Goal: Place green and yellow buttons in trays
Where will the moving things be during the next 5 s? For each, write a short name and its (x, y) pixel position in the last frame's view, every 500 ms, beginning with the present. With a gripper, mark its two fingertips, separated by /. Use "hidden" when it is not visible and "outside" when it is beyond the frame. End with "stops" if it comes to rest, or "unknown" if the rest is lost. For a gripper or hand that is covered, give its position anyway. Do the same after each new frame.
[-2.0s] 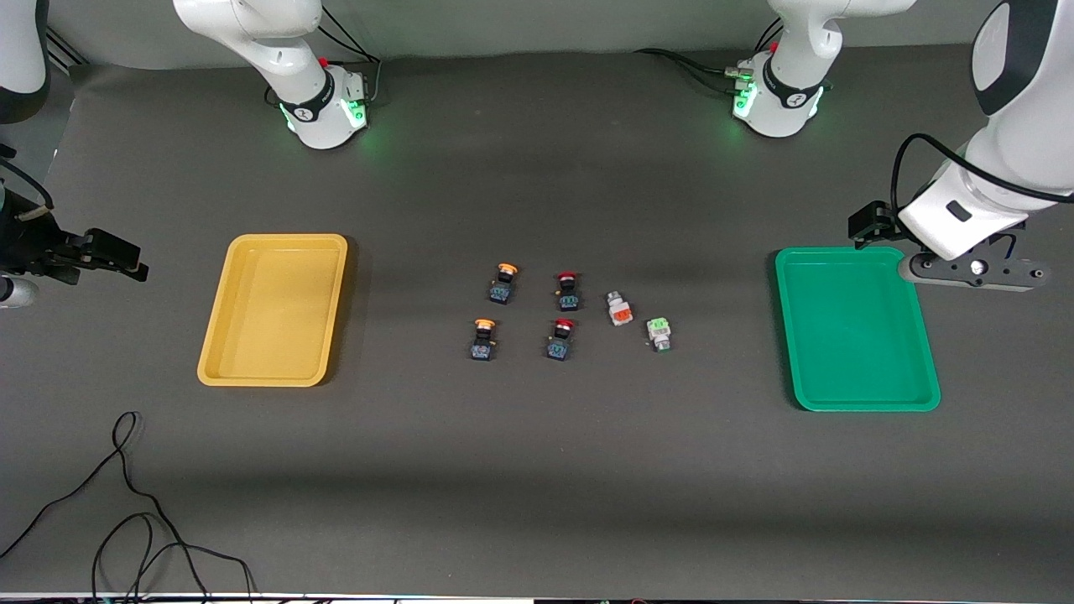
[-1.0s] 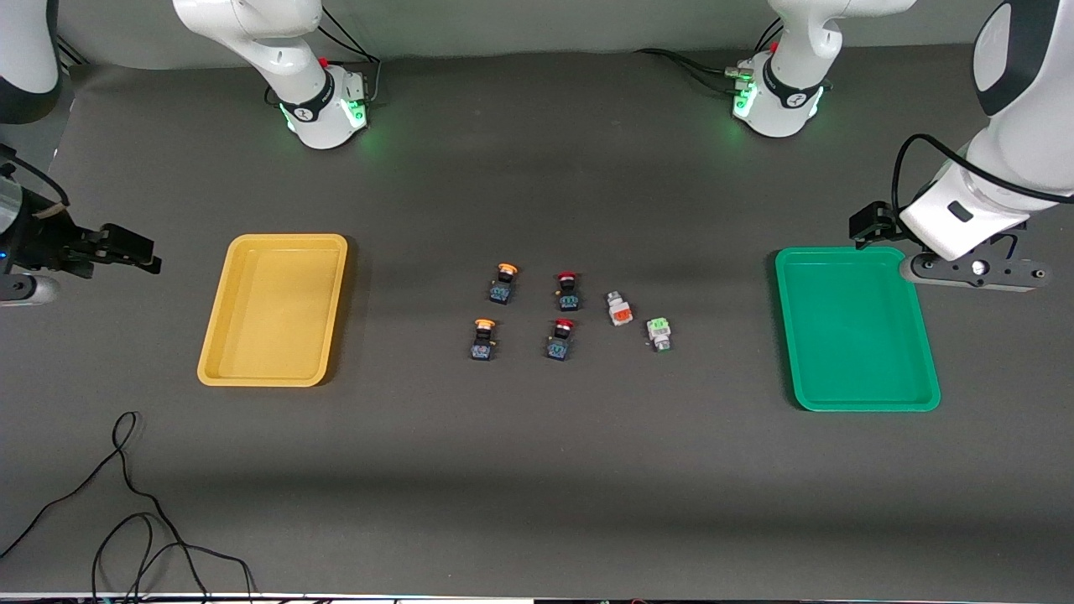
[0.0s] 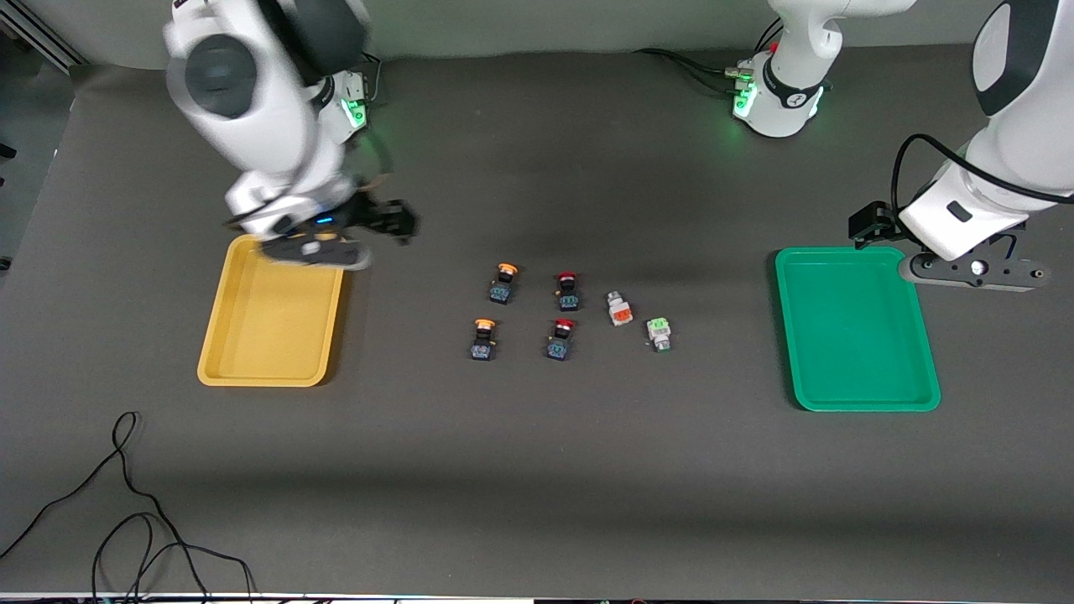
black button with yellow cap: (502, 284) (502, 284) (502, 284) (502, 284) (502, 284) (503, 284) (503, 285) hidden hidden (255, 314) (254, 314)
white and green button: (658, 334) (658, 334) (658, 334) hidden hidden hidden hidden hidden hidden (878, 339) (877, 330)
robot's left gripper: (860, 244)/(931, 249) (854, 243)/(923, 249) (781, 283)/(843, 285) (699, 335)/(750, 333) (636, 344)/(678, 341) (638, 338)/(673, 334) (658, 335)/(677, 333) (739, 321)/(762, 319) (840, 331)/(863, 332) (861, 333)/(882, 336) (868, 326)/(887, 331)
robot's right gripper: (342, 237)/(400, 241) (445, 218)/(498, 233) (467, 264)/(514, 279) (479, 286)/(522, 299) (483, 284)/(523, 295) (489, 289)/(514, 296) (492, 292)/(509, 296) (426, 295)/(447, 297) (271, 324)/(293, 320) (251, 321)/(269, 317) (245, 321)/(263, 318)

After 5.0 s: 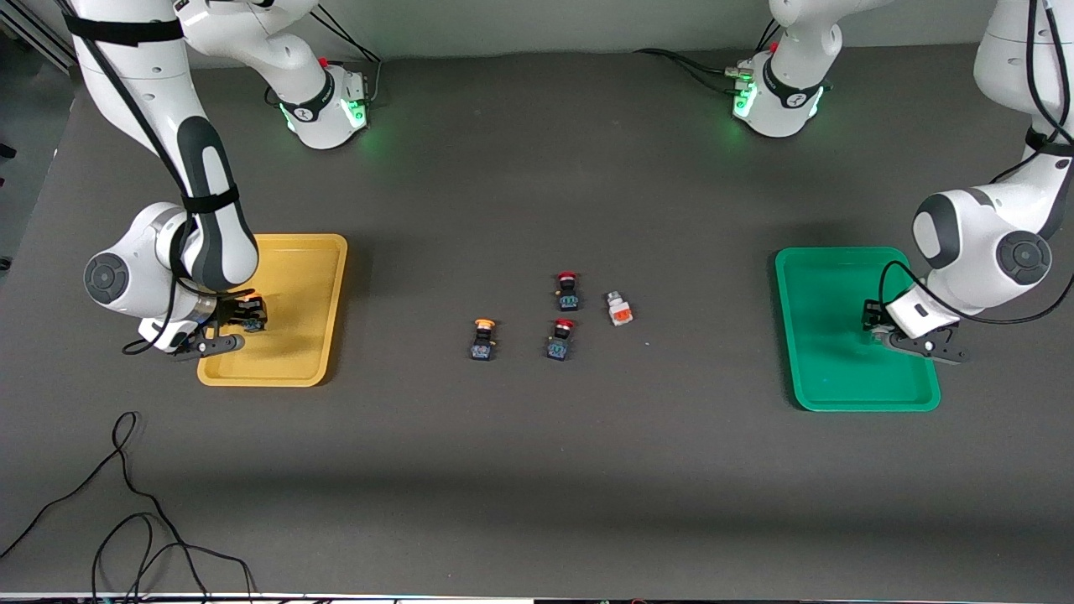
black button with yellow cap: (483, 339) (483, 339) (483, 339) (483, 339) (483, 339) (484, 339) (485, 334) (483, 320) (403, 305) (312, 308) (285, 313)
white and orange button: (619, 309) (619, 309) (619, 309) hidden hidden hidden hidden (842, 315) (841, 320) (835, 321) (826, 318)
robot's left gripper: (867, 327)/(886, 331) (859, 323)/(904, 334) (786, 313)/(837, 320) (649, 302)/(696, 298) (598, 312)/(641, 306) (609, 313)/(628, 311) (669, 305)/(690, 303) (814, 310)/(837, 314) (833, 318)/(854, 323) (828, 320)/(847, 325) (815, 316)/(834, 321)
robot's right gripper: (245, 321)/(262, 318) (236, 328)/(276, 318) (230, 333)/(278, 324) (368, 310)/(417, 315) (446, 328)/(492, 339) (459, 350)/(500, 363) (466, 351)/(492, 358) (472, 343)/(490, 347) (399, 318)/(420, 319) (280, 323)/(300, 320) (276, 324)/(295, 321)

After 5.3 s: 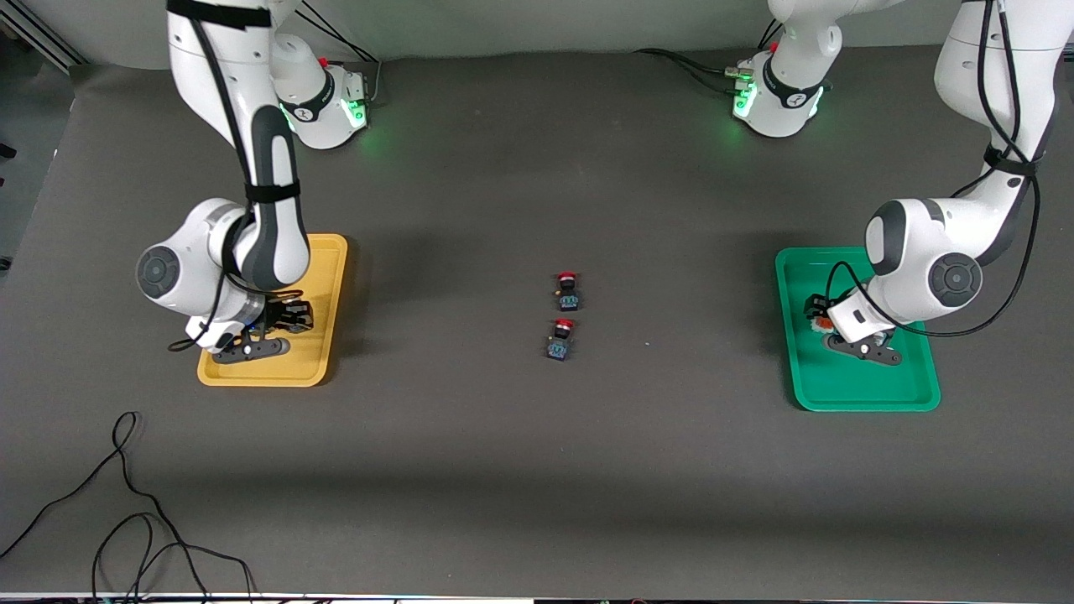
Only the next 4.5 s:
robot's left gripper: (810, 315)/(839, 322) (838, 304)/(888, 317) (922, 263)/(992, 279) (923, 252)/(998, 266) (907, 251)/(980, 266) (900, 240)/(974, 255) (882, 232)/(955, 245) (861, 236)/(934, 247) (862, 240)/(934, 251) (876, 241)/(948, 250)
robot's right gripper: (291, 327)/(308, 324) (282, 331)/(318, 325) (260, 334)/(304, 326) (221, 320)/(272, 310) (193, 302)/(252, 290) (151, 298)/(214, 288) (113, 289)/(175, 276) (91, 272)/(153, 260) (85, 262)/(147, 253) (81, 264)/(144, 256)

